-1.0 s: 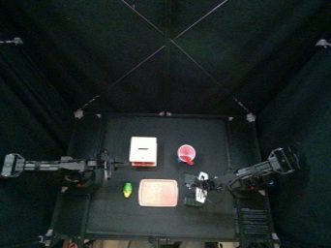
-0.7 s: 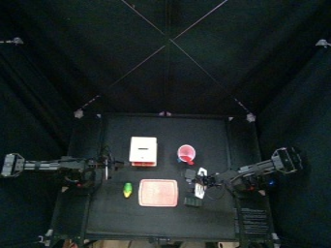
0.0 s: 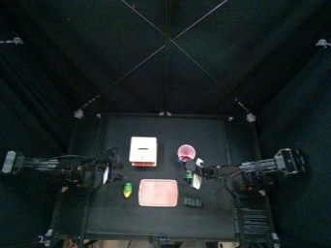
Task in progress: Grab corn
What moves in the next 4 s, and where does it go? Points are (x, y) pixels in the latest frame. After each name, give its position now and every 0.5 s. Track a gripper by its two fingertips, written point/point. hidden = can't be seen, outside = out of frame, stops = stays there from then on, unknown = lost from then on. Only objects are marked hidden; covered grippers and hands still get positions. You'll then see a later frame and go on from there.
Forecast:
robot's left gripper: (128, 167)/(127, 178) (125, 163)/(127, 170) (123, 166)/(129, 171) (123, 173)/(131, 178) (122, 182)/(132, 185) (125, 184)/(135, 187) stops

